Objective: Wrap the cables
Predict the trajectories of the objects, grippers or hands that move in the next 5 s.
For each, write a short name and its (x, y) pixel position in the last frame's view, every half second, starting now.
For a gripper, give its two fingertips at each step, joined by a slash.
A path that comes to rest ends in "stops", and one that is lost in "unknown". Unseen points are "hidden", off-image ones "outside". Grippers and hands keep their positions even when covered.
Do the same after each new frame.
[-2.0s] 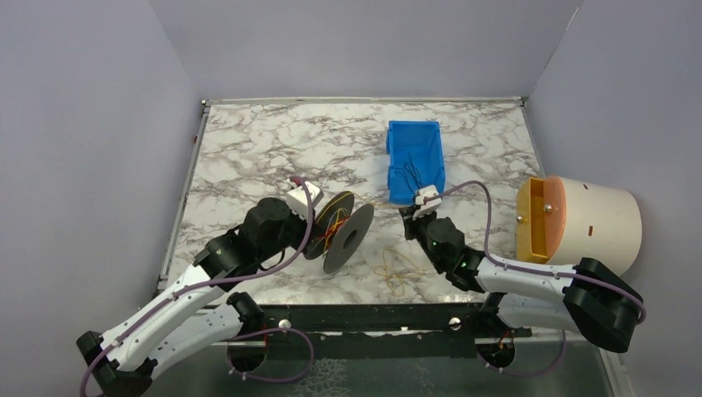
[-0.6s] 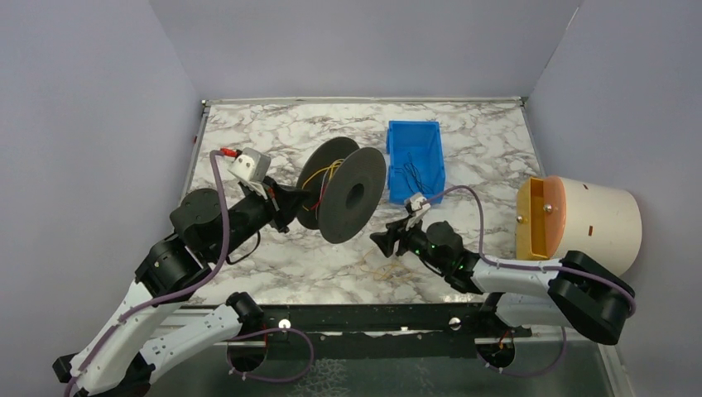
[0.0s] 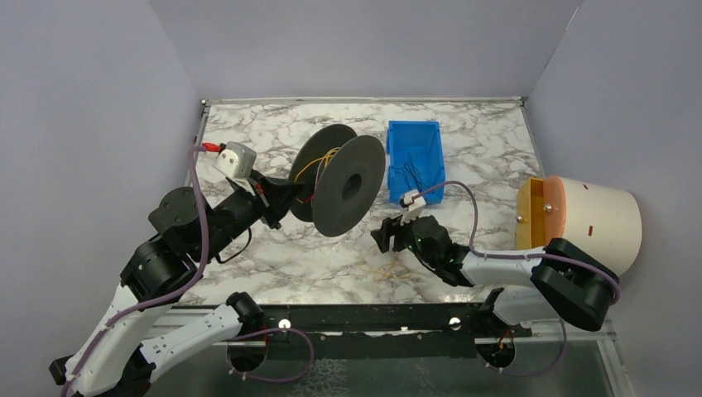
dark grey spool: (337, 180) (335, 183) (339, 169) (325, 157) (322, 168) (322, 199) (331, 219) (339, 229) (343, 225) (345, 209) (344, 192)
thin yellow cable: (376, 258) (375, 260) (363, 267) (331, 258) (320, 265) (346, 258) (362, 232) (374, 221) (380, 227) (374, 225) (371, 227)
robot's left gripper: (302, 183)/(302, 183) (301, 186)/(301, 186) (307, 173)/(307, 173) (302, 164)/(302, 164) (304, 170)/(304, 170) (307, 189)/(307, 189) (317, 211)/(317, 211) (322, 226)/(322, 226) (322, 221)/(322, 221) (324, 212)/(324, 212) (312, 192)/(312, 192)
robot's right gripper: (372, 232)/(390, 223) (377, 231)/(377, 231) (359, 259)/(359, 259) (342, 288)/(342, 288) (336, 278)/(336, 278) (347, 232)/(347, 232) (369, 190)/(369, 190) (388, 169)/(388, 169) (397, 193)/(399, 192) (388, 217)/(395, 214) (383, 231)/(387, 229)

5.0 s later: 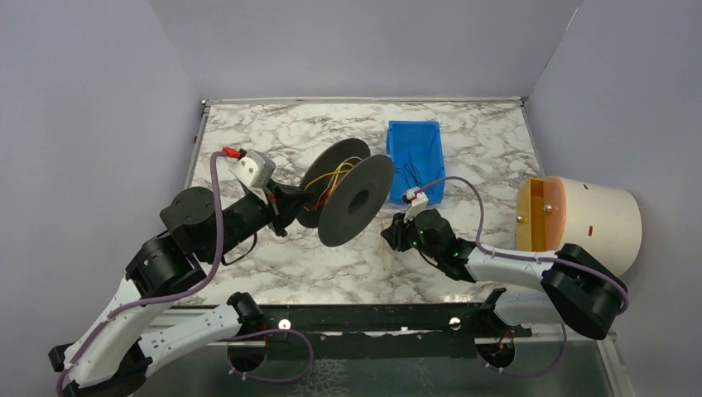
dark grey spool: (344, 192) (346, 179) (341, 173) (337, 167) (335, 162) (340, 161) (343, 165) (345, 165) (335, 136) (322, 124) (312, 138)
thin yellow cable: (371, 227) (362, 218) (358, 217) (352, 215) (351, 213) (356, 214) (355, 216) (355, 216) (350, 214) (329, 233) (322, 243)
robot's left gripper: (312, 192)/(312, 192) (312, 181)/(312, 181) (307, 177)/(307, 177) (303, 173)/(303, 173) (296, 166)/(296, 166) (303, 166)/(303, 166) (305, 168)/(305, 168) (306, 168)/(306, 168) (299, 139)/(299, 139) (301, 129)/(301, 129) (302, 146)/(302, 146)
robot's right gripper: (383, 232)/(387, 230) (378, 240)/(384, 237) (386, 247)/(386, 247) (384, 240)/(391, 237) (398, 234)/(411, 226) (385, 244)/(394, 230) (371, 244)/(377, 228) (370, 238)/(370, 238) (358, 275)/(358, 275) (339, 313)/(339, 313) (336, 315)/(336, 315)

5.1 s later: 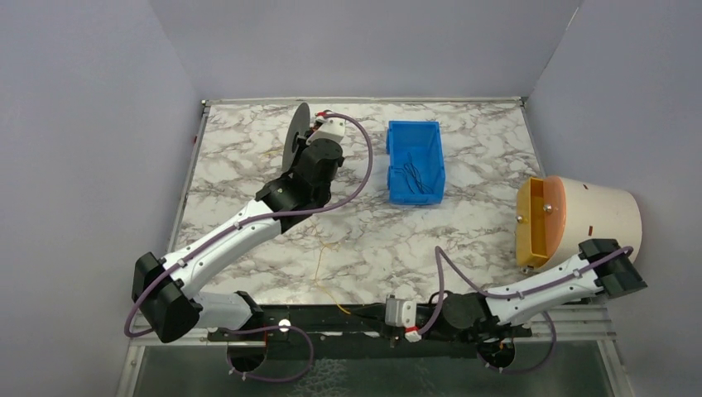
dark grey spool: (310, 141) (308, 170) (308, 189) (322, 208) (333, 222) (327, 219) (320, 206) (310, 168) (307, 141) (308, 149) (308, 171)
thin yellow cable: (321, 243) (343, 223) (347, 193) (355, 196) (365, 197) (363, 199) (353, 193) (337, 190) (329, 183) (322, 196) (318, 202)
robot's left gripper: (302, 146)/(302, 146) (301, 171)/(301, 171) (297, 189)/(297, 189) (305, 207)/(305, 207) (309, 218)/(309, 218) (301, 215)/(301, 215) (287, 207)/(287, 207) (278, 167)/(278, 167) (281, 147)/(281, 147) (291, 153)/(291, 153) (295, 169)/(295, 169)
robot's right gripper: (340, 311)/(340, 311) (374, 251)/(374, 251) (382, 190)/(382, 190) (402, 148)/(402, 148) (441, 152)/(441, 152) (460, 173)/(460, 173) (438, 196)/(438, 196) (401, 225)/(401, 225) (354, 261)/(354, 261) (329, 281)/(329, 281) (331, 267)/(331, 267)

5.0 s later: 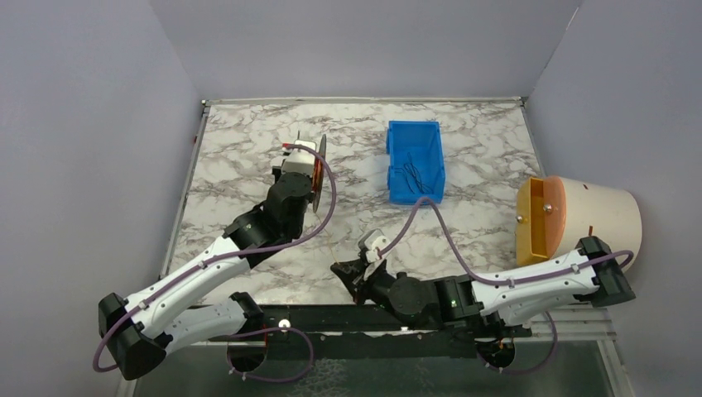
dark grey spool: (308, 172) (322, 214) (333, 231) (335, 240) (341, 235) (343, 224) (340, 221) (337, 211) (333, 203) stops
thin yellow cable: (318, 203) (330, 209) (339, 221) (336, 232) (335, 228) (331, 219) (326, 213) (322, 205) (318, 200) stops
robot's left gripper: (295, 170)/(295, 170) (310, 196)/(310, 196) (327, 216)/(327, 216) (321, 226)/(321, 226) (323, 220)/(323, 220) (315, 206)/(315, 206) (312, 195)/(312, 195) (303, 184)/(303, 184) (299, 181)/(299, 181) stops
robot's right gripper: (333, 264)/(333, 264) (364, 203)/(364, 203) (386, 170)/(386, 170) (404, 207)/(404, 207) (387, 241)/(387, 241) (370, 251)/(370, 251) (356, 267)/(356, 267) (346, 275)/(347, 272) (358, 272)/(361, 265) (371, 263)/(377, 253) (358, 257)/(363, 248)

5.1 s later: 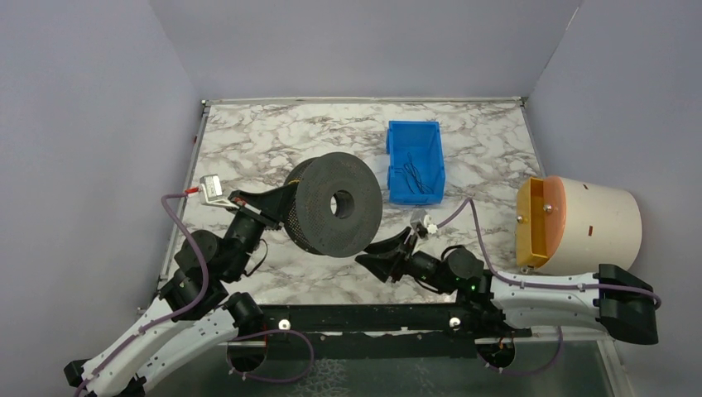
dark grey spool: (332, 204) (333, 205) (338, 202) (343, 198) (345, 191) (346, 184) (349, 177) (352, 175) (354, 189) (347, 189) (330, 174)
thin yellow cable: (317, 201) (318, 202) hidden hidden hidden hidden hidden hidden (335, 207) (328, 199) (315, 180)
robot's left gripper: (295, 184)/(295, 184) (297, 184)/(297, 184) (304, 184)/(304, 184) (301, 178)/(301, 178) (298, 175)/(298, 175) (307, 180)/(307, 180) (314, 182)/(314, 182) (320, 196)/(320, 196) (321, 202)/(321, 202) (320, 204)/(320, 204) (303, 189)/(303, 189)
robot's right gripper: (357, 256)/(361, 247) (352, 252)/(352, 252) (344, 259)/(344, 259) (332, 250)/(332, 250) (328, 241)/(328, 241) (332, 232)/(332, 232) (333, 218)/(334, 216) (336, 220)/(339, 213) (342, 254)/(344, 244) (372, 267)/(373, 256) (390, 238)/(402, 228)

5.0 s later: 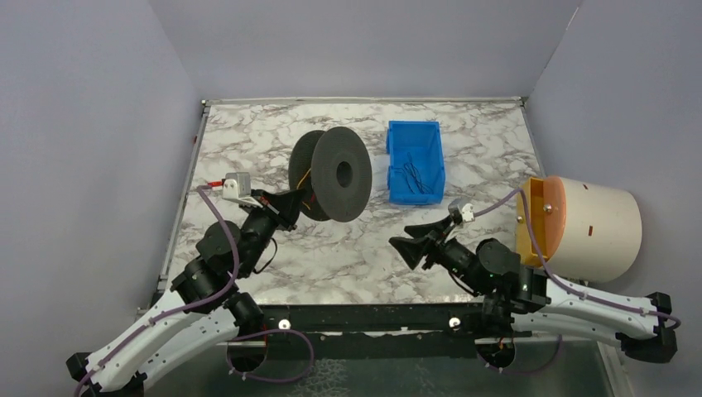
dark grey spool: (330, 174) (307, 163) (303, 158) (310, 165) (315, 168) (319, 170) stops
thin yellow cable: (315, 180) (299, 161) (305, 155) (305, 166) (311, 171) (315, 178) (316, 179) (315, 174) stops
robot's left gripper: (303, 189)/(303, 189) (280, 173)/(280, 173) (285, 165)/(285, 165) (303, 170)/(303, 170) (325, 173)/(325, 173) (335, 175)/(335, 175) (335, 176)/(336, 177) (335, 177)/(341, 186) (336, 184)/(349, 199) (338, 180)/(360, 195) (338, 178)/(367, 194)
robot's right gripper: (390, 238)/(403, 227) (394, 234)/(413, 222) (395, 234)/(415, 225) (390, 246)/(410, 239) (394, 244)/(414, 240) (402, 253)/(421, 252) (409, 256)/(428, 258) (411, 257)/(431, 261) (413, 258)/(433, 262) (412, 258)/(433, 262) (409, 254)/(432, 258)

